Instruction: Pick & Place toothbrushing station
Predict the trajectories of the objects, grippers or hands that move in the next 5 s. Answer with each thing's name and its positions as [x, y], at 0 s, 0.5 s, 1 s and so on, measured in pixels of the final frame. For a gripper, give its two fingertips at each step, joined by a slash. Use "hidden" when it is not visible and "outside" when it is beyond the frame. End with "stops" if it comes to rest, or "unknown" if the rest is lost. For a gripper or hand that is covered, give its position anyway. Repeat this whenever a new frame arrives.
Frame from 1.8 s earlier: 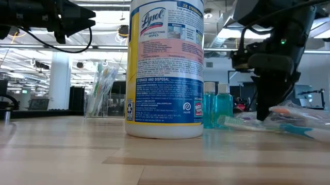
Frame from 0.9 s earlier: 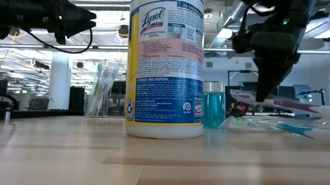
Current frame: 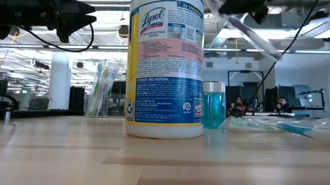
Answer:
wrapped purple toothbrush: [243, 29] [209, 23] hidden hidden hidden hidden hidden hidden hidden hidden hidden
robot's left gripper: [96, 17]/[95, 9] [101, 16]/[100, 7] [122, 7]/outside [154, 3]/outside outside [182, 0]/outside outside [182, 4]/[182, 4] [169, 10]/[169, 10] [145, 34]/[145, 34] [141, 54]/[141, 54]
robot's right gripper: [220, 13]/[220, 13] [198, 2]/[198, 2] outside outside outside outside outside outside [182, 2]/[187, 8] outside/[186, 4] [183, 0]/[187, 7]

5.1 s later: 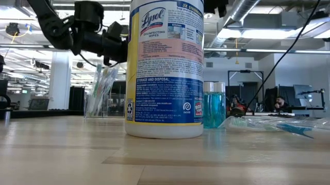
robot's left gripper: [140, 57]/[141, 57] [141, 67]/[141, 67] [141, 67]/[142, 67] [140, 77]/[140, 77] [139, 83]/[140, 82] [139, 83]/[141, 82] [140, 79]/[143, 78] [139, 71]/[143, 69] [145, 45]/[148, 42] [148, 39]/[151, 35] [149, 35]/[151, 30]
robot's right gripper: [183, 1]/[187, 7] [184, 4]/[187, 9] [184, 5]/[187, 10] [184, 6]/[187, 10] [184, 7]/[187, 11] [184, 7]/[187, 12] [185, 8]/[188, 12] [185, 8]/[188, 12] [191, 25]/[193, 29] [212, 38]/[212, 41] [228, 63]/[228, 65]

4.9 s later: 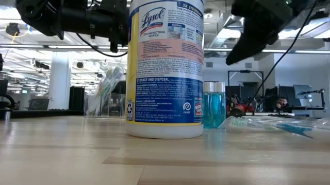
small blue mouthwash bottle: [217, 105] [217, 105] [217, 105] [217, 105] [218, 105] [220, 105] [222, 117] [223, 121] stops
robot's left gripper: [149, 35]/[151, 31] [149, 34]/[151, 29] [149, 36]/[151, 31] [149, 36]/[151, 31] [149, 36]/[151, 31] [149, 36]/[151, 31] [149, 37]/[151, 32] [149, 41]/[151, 36] [141, 76]/[144, 72] [143, 86]/[147, 82] [143, 96]/[147, 93]
robot's right gripper: [228, 61]/[227, 63] [228, 69]/[228, 72] [228, 76]/[228, 78] [224, 88]/[224, 89] [220, 87]/[220, 88] [218, 87]/[218, 87] [219, 87]/[219, 87] [219, 87]/[219, 87] [219, 87]/[219, 87] [220, 89]/[220, 89] [225, 94]/[225, 94]

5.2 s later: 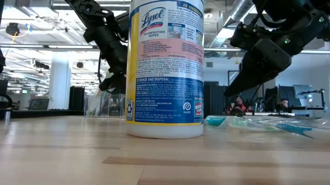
robot's left gripper: [138, 99]/[143, 96] [137, 105]/[142, 102] [138, 112]/[144, 108] [139, 111]/[149, 104] [143, 107]/[148, 100] [144, 89]/[146, 83] [131, 102]/[140, 95] [133, 114]/[145, 107] [138, 124]/[149, 116] [140, 127]/[145, 124] [143, 124]/[146, 122]

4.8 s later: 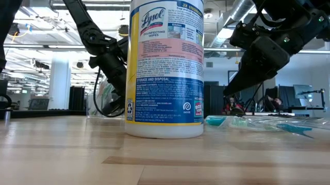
small blue mouthwash bottle: hidden hidden hidden hidden [125, 72] [116, 75] [114, 72] [112, 71] [114, 77] [115, 82] [115, 84]
robot's left gripper: [142, 126]/[145, 125] [144, 110]/[146, 108] [148, 95]/[151, 93] [138, 83]/[141, 81] [128, 69]/[130, 68] [114, 74]/[116, 73] [112, 71]/[114, 70] [110, 69]/[112, 68] [113, 76]/[115, 76] [113, 82]/[115, 82] [113, 82]/[116, 81]

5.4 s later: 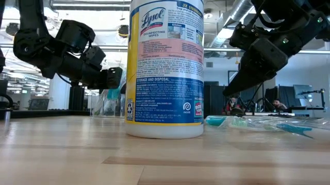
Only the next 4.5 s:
small blue mouthwash bottle: [114, 87] [114, 87] [116, 94] [117, 101] [117, 104] stops
small blue mouthwash bottle: [223, 121] [223, 121] [223, 121] [223, 121] [223, 121] [223, 121] [223, 121] [223, 121] [218, 121] [209, 121]
robot's left gripper: [112, 86]/[116, 86] [112, 86]/[116, 86] [112, 86]/[116, 86] [113, 87]/[119, 87] [113, 87]/[119, 87] [116, 76]/[122, 76] [121, 62]/[126, 60] stops
robot's right gripper: [224, 93]/[224, 94] [224, 94]/[224, 94] [224, 94]/[224, 94] [224, 94]/[224, 94] [224, 94]/[224, 94] [224, 95]/[224, 95] [226, 98]/[227, 100] [229, 105]/[232, 109] [226, 125]/[230, 125] [215, 118]/[222, 119]

